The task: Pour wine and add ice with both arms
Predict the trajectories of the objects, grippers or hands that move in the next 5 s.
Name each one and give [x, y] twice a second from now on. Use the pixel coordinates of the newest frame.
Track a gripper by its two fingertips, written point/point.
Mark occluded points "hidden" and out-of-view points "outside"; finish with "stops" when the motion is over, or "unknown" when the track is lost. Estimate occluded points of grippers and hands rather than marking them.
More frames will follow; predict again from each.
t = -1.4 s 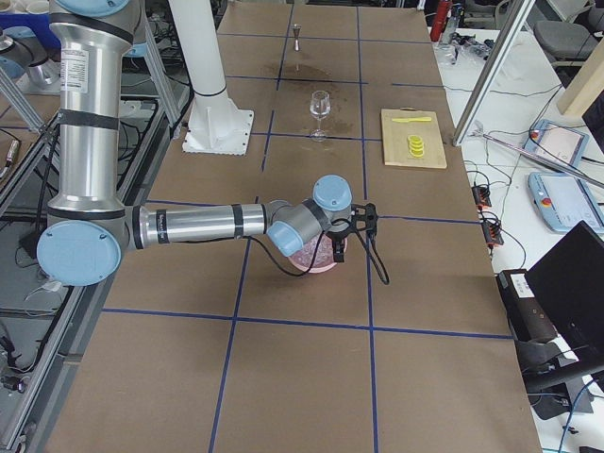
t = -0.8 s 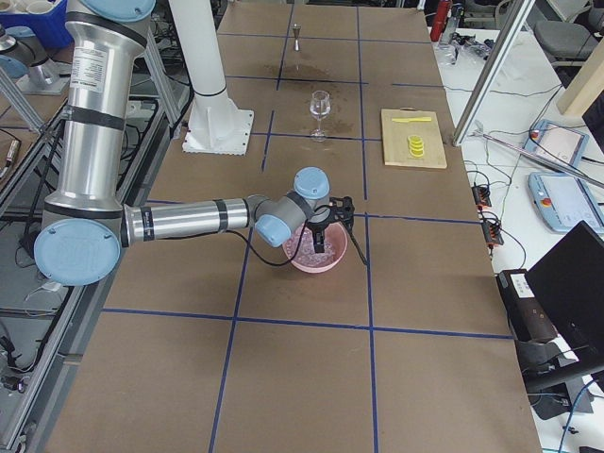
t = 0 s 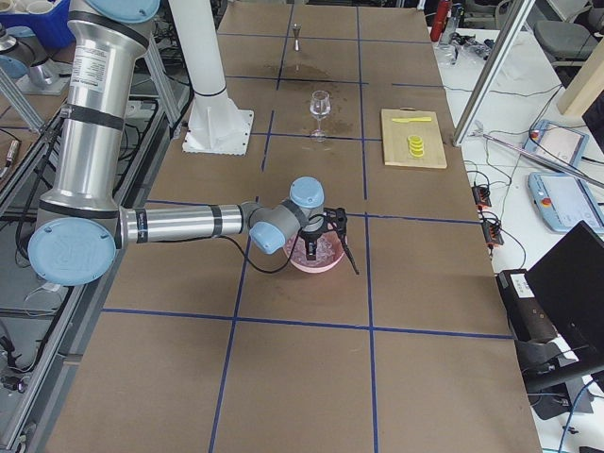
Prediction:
clear ice cube: [311, 258] [314, 253] [319, 239] [322, 200] [319, 151] [316, 103] [317, 96] [318, 93] hidden hidden hidden
robot's right gripper: [311, 238]/[312, 257] [313, 240]/[314, 252] [317, 233]/[318, 240] [332, 191]/[332, 198] [331, 139]/[330, 146] [318, 98]/[317, 103] [316, 88]/[314, 93] [318, 89]/[317, 95] [324, 87]/[318, 104] [335, 120]/[331, 141] [343, 198]/[345, 223]

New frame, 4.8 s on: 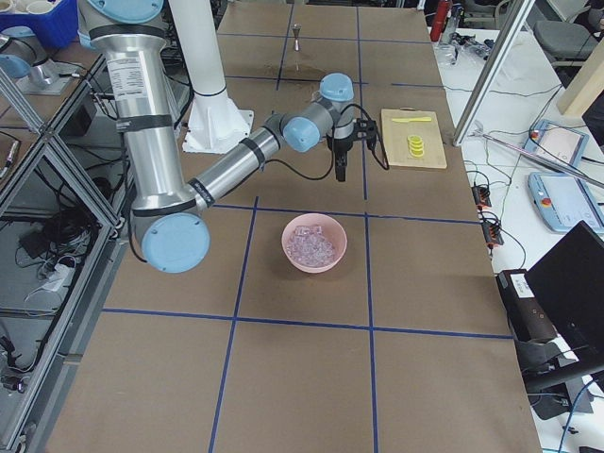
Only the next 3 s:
robot's right gripper: [342, 159]/[341, 181] [336, 243]/[339, 272] [327, 274]/[329, 306] [317, 283]/[320, 316] [311, 286]/[315, 319] [310, 291]/[313, 324] [311, 292]/[313, 325]

